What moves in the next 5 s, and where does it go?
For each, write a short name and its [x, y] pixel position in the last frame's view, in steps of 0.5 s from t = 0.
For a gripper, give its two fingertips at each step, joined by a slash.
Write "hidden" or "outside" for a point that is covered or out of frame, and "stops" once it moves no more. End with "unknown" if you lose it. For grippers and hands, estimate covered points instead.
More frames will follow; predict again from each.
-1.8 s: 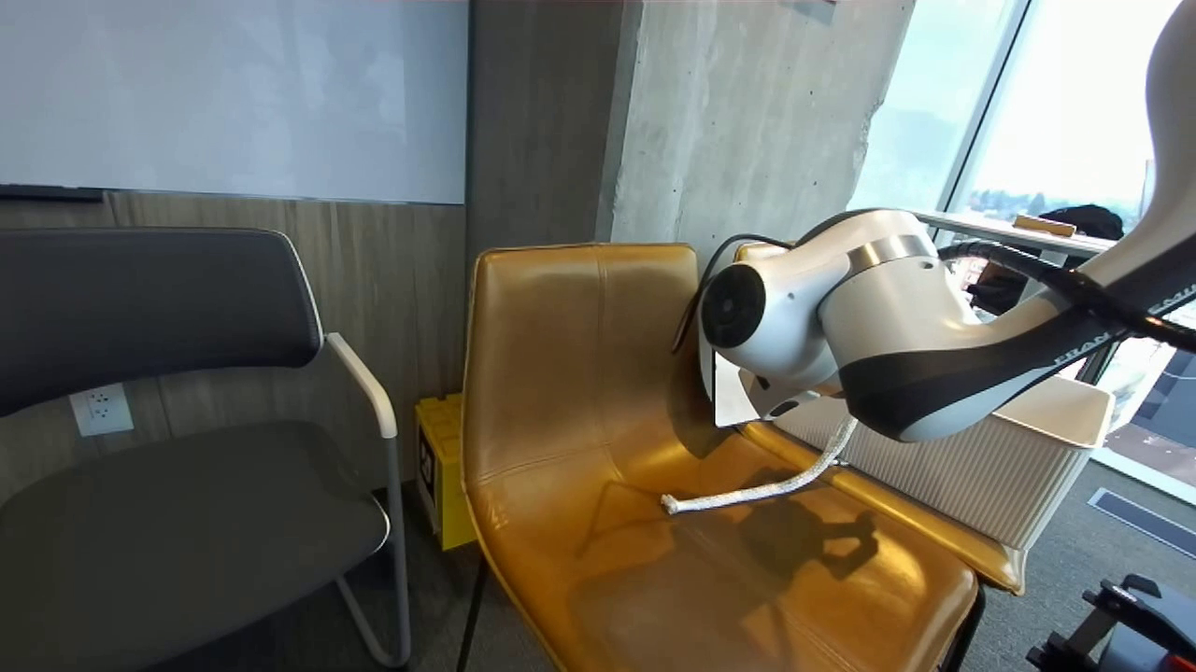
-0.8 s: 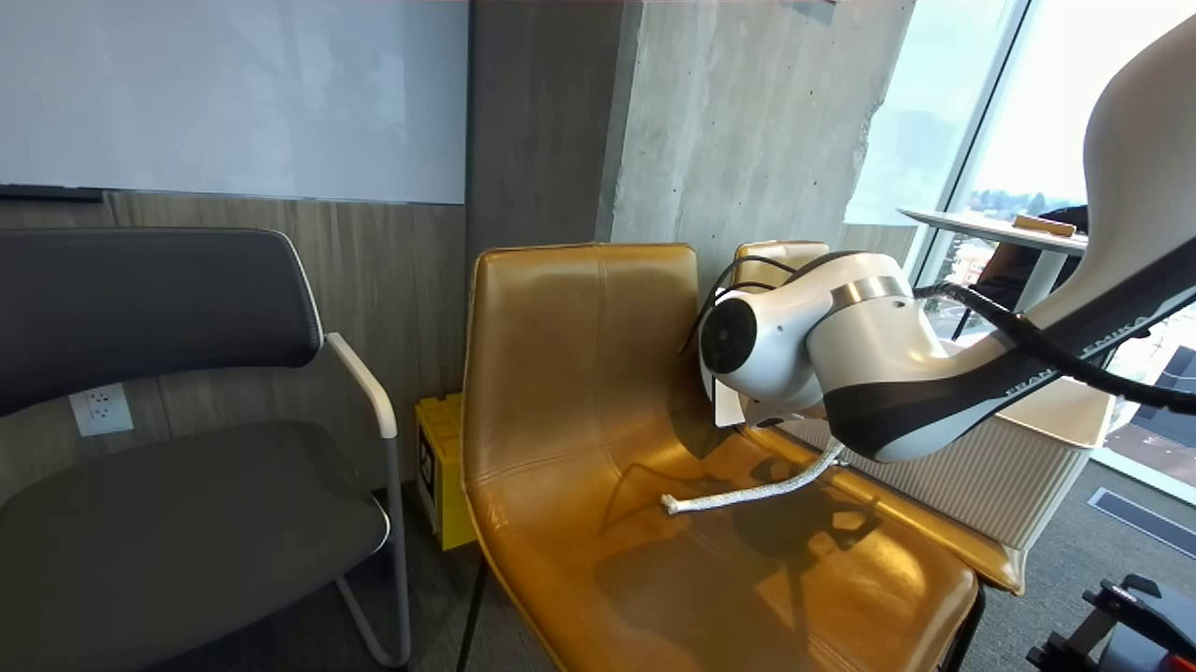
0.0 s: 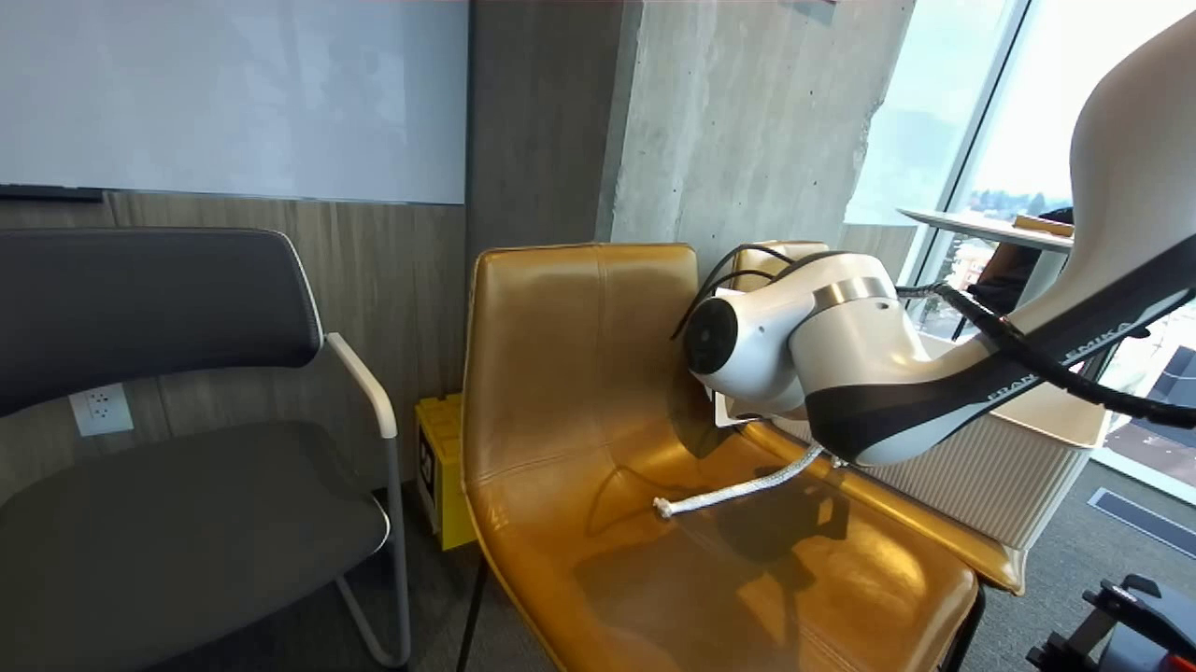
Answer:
white braided rope with frayed end: [809, 450] [825, 392] [921, 271] [993, 241] [1024, 294] [1048, 330] [1044, 337] [1002, 338] [1031, 375] [1010, 361] [989, 355]
thin white cord: [841, 446] [862, 369] [952, 275] [1024, 257] [1063, 297] [1075, 336] [1057, 345] [1022, 348] [1035, 381] [1016, 369] [998, 364]
gripper: [860, 410]/[865, 413] [873, 355]/[877, 357] [975, 190]/[978, 193] [1114, 112]/[1116, 114] [1092, 220]/[1094, 222] [1100, 288]/[1101, 291] [1069, 293]/[1069, 296] [1034, 306]/[1032, 308] [1049, 358]/[1046, 360] [1036, 344]/[1032, 345] [1004, 346]/[999, 346]

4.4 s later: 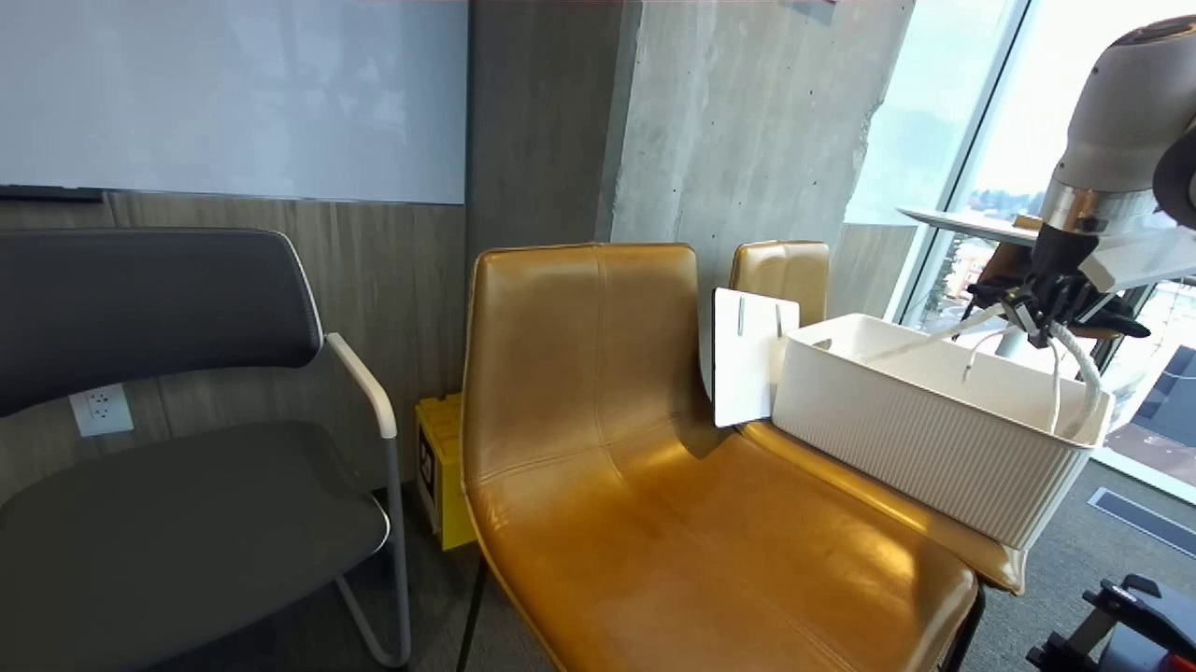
white braided rope with frayed end: [1015, 362] [990, 355] hidden hidden hidden hidden hidden hidden hidden hidden hidden
gripper: [1039, 344]/[1034, 345] [1015, 346]/[1010, 347] [963, 353]/[953, 354] [976, 353]/[929, 357] [978, 352]/[928, 356] [1006, 358]/[941, 363] [1011, 404]/[949, 404] [991, 454]/[930, 451] [977, 472]/[934, 470] [956, 470]/[948, 470] [934, 461]/[934, 461]

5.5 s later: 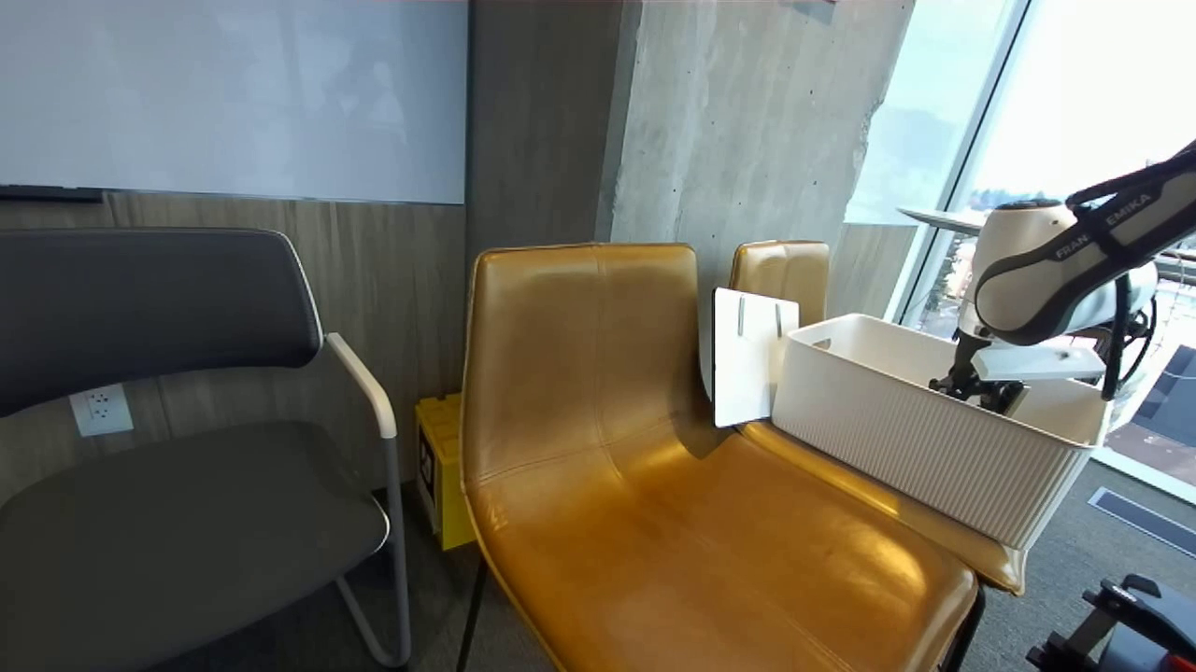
thin white cord: hidden hidden hidden [876, 300] [843, 296] [735, 390] [670, 468] [686, 470] [710, 495] [710, 532] [708, 543]
thick white rope with taped end: hidden hidden hidden [850, 336] [820, 329] [691, 427] [610, 496] [648, 491] [700, 511] [711, 530] [712, 534]
gripper: [966, 432]/[966, 432] [977, 379]/[977, 379] [925, 286]/[925, 286] [865, 212]/[865, 212] [815, 183]/[815, 183] [728, 209]/[728, 209] [672, 269]/[672, 269] [745, 272]/[745, 272] [794, 325]/[783, 324] [846, 350]/[788, 346] [933, 297]/[856, 293]

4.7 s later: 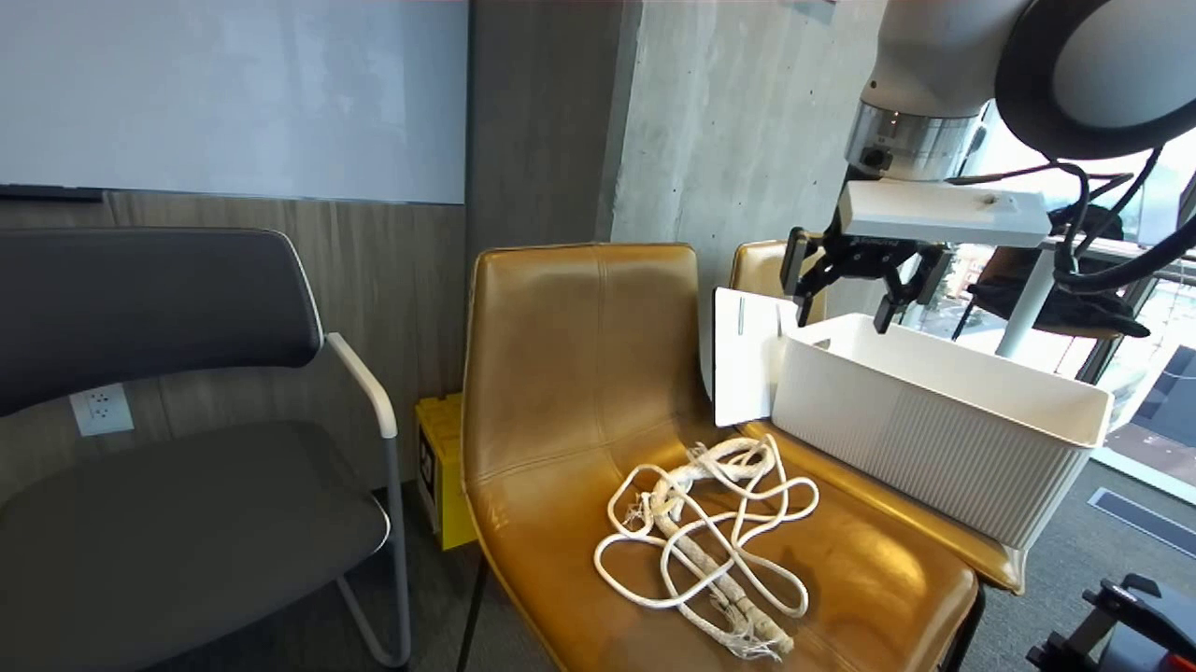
gripper: [873, 328]/[802, 323] [958, 303]/[883, 301] [991, 364]/[919, 352] [1029, 383]/[952, 364] [1030, 381]/[953, 362] [1009, 391]/[936, 368] [995, 398]/[927, 375] [973, 424]/[914, 400] [965, 452]/[910, 427] [954, 463]/[923, 447] [946, 458]/[940, 455]

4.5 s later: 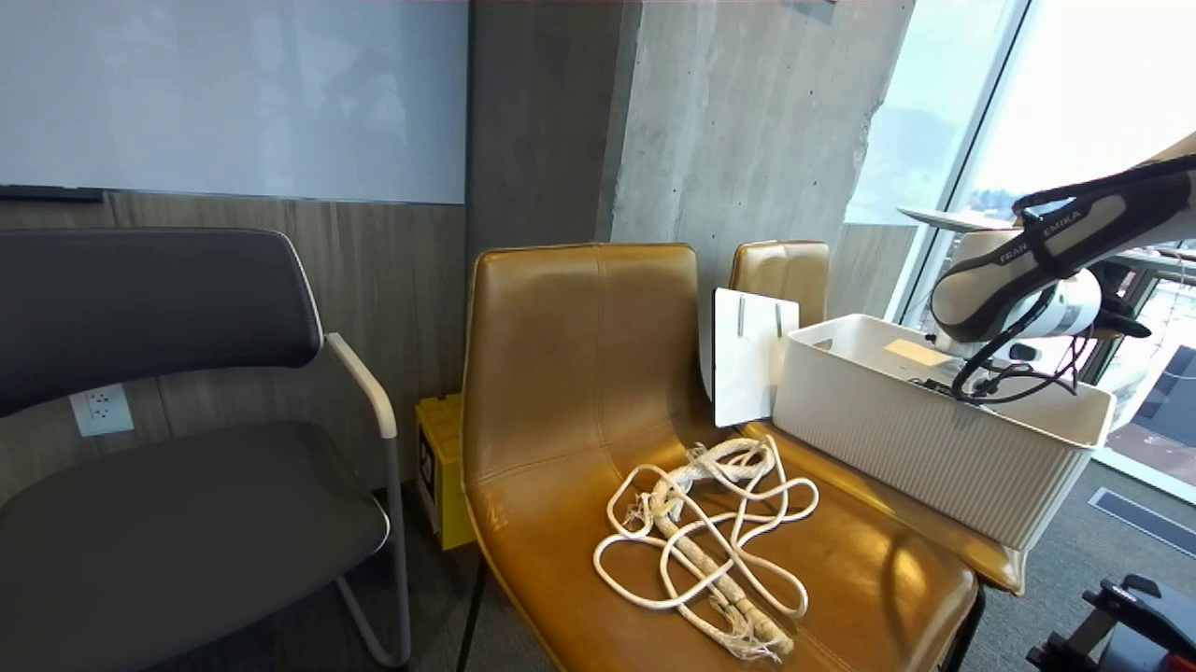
white braided rope with frayed end: hidden hidden hidden [917, 352] [844, 278] [768, 232] [686, 297] [603, 363] [699, 368] [727, 466] [729, 482]
gripper: [955, 463]/[921, 446] [947, 459]/[941, 456] [909, 400]/[904, 397] [866, 290]/[861, 286] [801, 190]/[796, 187] [699, 107]/[692, 101] [553, 153]/[542, 146] [501, 228]/[490, 221] [670, 251]/[662, 246] [706, 370]/[699, 365] [724, 404]/[717, 399]

